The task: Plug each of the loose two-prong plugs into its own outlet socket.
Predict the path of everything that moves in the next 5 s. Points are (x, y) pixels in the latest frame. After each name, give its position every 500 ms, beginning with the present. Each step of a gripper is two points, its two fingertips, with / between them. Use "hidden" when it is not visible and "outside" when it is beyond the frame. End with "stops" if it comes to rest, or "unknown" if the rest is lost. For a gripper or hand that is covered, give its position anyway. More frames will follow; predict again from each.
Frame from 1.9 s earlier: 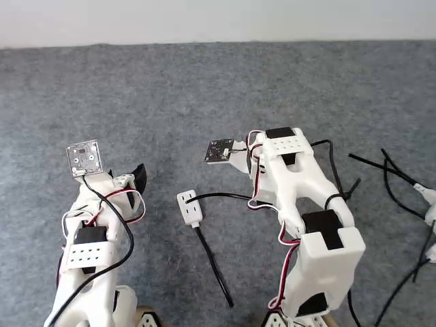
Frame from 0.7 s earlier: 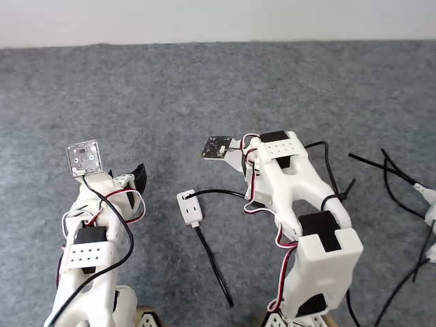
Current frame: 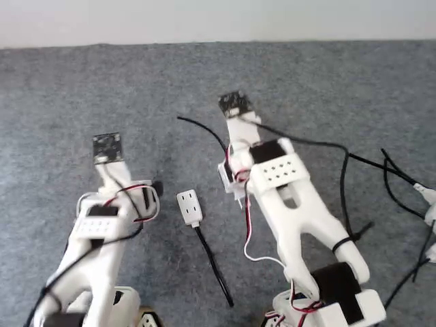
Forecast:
white outlet socket with black cord: (190, 208) (196, 208) (200, 209) (204, 211) (208, 213) (220, 219) (220, 219) (215, 210) (212, 200) stops
white two-prong plug with black cord: (236, 185) (239, 187) (248, 183) (258, 180) (267, 177) (266, 178) (266, 178) (266, 178) (266, 178) (265, 178) (241, 176)
left gripper: (125, 188)/(161, 182) (148, 191)/(196, 181) (165, 199)/(204, 192) (181, 206)/(213, 204) (198, 213)/(222, 216) (209, 218)/(245, 226) (208, 216)/(236, 220) (204, 207)/(228, 209) (199, 197)/(226, 198) (195, 192)/(231, 190) (178, 197)/(219, 202)
right gripper: (230, 189)/(243, 184) (233, 190)/(246, 185) (242, 187)/(255, 183) (252, 183)/(265, 180) (261, 180)/(274, 177) (260, 180)/(273, 178) (260, 181)/(273, 178) (260, 181)/(273, 178) (260, 181)/(273, 178) (259, 181)/(272, 178) (235, 178)/(248, 175)

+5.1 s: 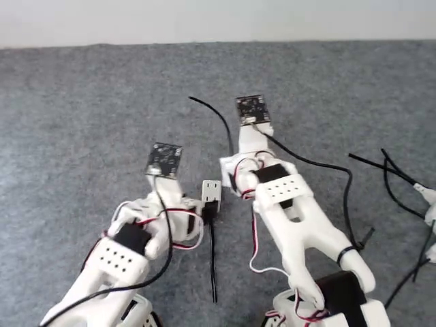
white two-prong plug with black cord: (235, 176) (216, 177) (214, 192) (214, 202) (225, 195) (230, 196) (244, 198) (258, 187) (264, 190) (275, 187) (279, 188)
left gripper: (174, 199)/(215, 206) (147, 191)/(190, 187) (149, 189)/(175, 188) (159, 192)/(179, 197) (171, 204)/(187, 211) (160, 190)/(175, 192) (155, 184)/(169, 184) (150, 181)/(166, 181) stops
right gripper: (229, 178)/(242, 174) (210, 178)/(223, 174) (205, 188)/(217, 182) (201, 198)/(213, 190) (203, 202)/(214, 193) (204, 206)/(215, 196) (224, 204)/(235, 194) (250, 188)/(262, 181) (257, 190)/(271, 185) (267, 187)/(281, 183) (272, 189)/(287, 186)

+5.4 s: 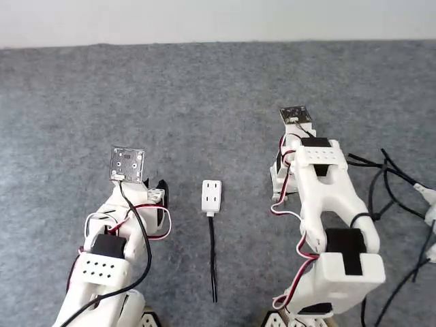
right gripper: (277, 191)/(292, 189) (277, 184)/(294, 183) (273, 182)/(291, 181) (274, 181)/(290, 179) (270, 183)/(287, 181) (277, 188)/(292, 186) (275, 193)/(292, 191) (279, 194)/(294, 191) (276, 189)/(292, 186) (274, 184)/(290, 181) (274, 185)/(290, 182)

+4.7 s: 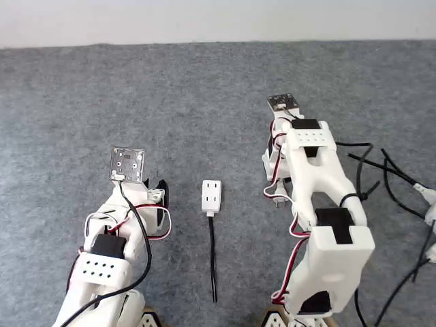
white two-prong plug with black cord: (281, 192) (282, 193) (284, 196) (287, 198) (250, 197) (209, 208) (196, 208) (201, 201) (207, 196) (209, 192) (208, 191)
left gripper: (148, 179)/(163, 180) (148, 179)/(163, 180) (148, 179)/(163, 180) (148, 179)/(163, 180) (149, 183)/(166, 182) (153, 190)/(169, 191) (160, 192)/(175, 196) (161, 189)/(176, 193) (154, 183)/(169, 184) (151, 178)/(166, 179) (151, 178)/(166, 179)
right gripper: (273, 182)/(290, 179) (275, 186)/(290, 183) (277, 188)/(292, 185) (279, 190)/(293, 187) (241, 191)/(254, 186) (200, 200)/(210, 191) (189, 198)/(197, 188) (193, 193)/(202, 183) (198, 190)/(208, 180) (200, 188)/(210, 177) (200, 187)/(209, 176)

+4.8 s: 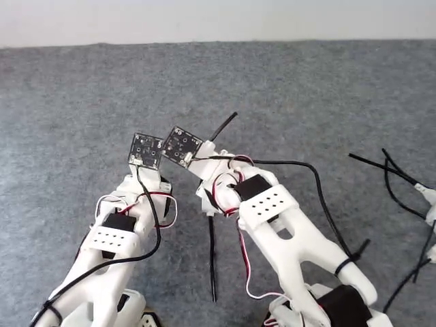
white two-prong plug with black cord: (208, 191) (209, 190) (208, 191) (206, 191) (204, 191) (201, 191) (224, 189) (263, 205) (315, 214) (326, 214) (324, 213)
left gripper: (151, 178)/(166, 179) (151, 178)/(166, 179) (144, 176)/(159, 176) (137, 173)/(152, 172) (130, 170)/(145, 168) (127, 170)/(142, 168) (123, 170)/(138, 168) stops
right gripper: (200, 187)/(208, 176) (201, 185)/(210, 174) (199, 186)/(208, 175) (198, 186)/(207, 175) (196, 187)/(205, 176) (193, 187)/(202, 176) (215, 184)/(225, 174) (255, 200)/(267, 191) (310, 205)/(322, 199) (326, 206)/(346, 201) (344, 208)/(367, 205)

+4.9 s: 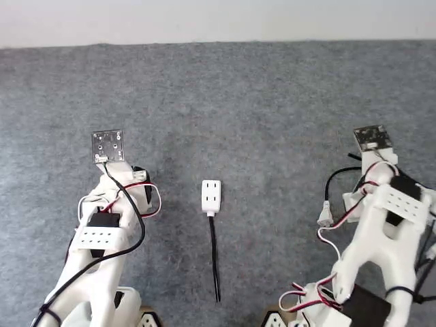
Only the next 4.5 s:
white two-prong plug with black cord: (326, 214) (317, 211) (298, 207) stops
right gripper: (350, 208)/(374, 205) (320, 206)/(339, 202) (303, 204)/(321, 198) (304, 199)/(322, 200) (305, 195)/(323, 203) stops

